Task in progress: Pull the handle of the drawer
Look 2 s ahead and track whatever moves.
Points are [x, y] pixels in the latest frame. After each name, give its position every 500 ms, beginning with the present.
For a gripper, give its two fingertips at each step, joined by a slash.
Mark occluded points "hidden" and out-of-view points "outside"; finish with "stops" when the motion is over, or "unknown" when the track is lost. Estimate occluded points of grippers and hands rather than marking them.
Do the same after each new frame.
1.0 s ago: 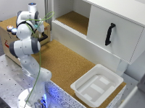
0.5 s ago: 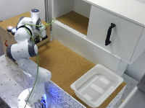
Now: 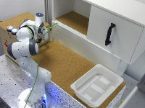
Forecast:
gripper: [43, 39]/[38, 35] [43, 42]/[38, 37] [43, 42]/[38, 37] [42, 41]/[40, 39] [42, 41]/[40, 39]

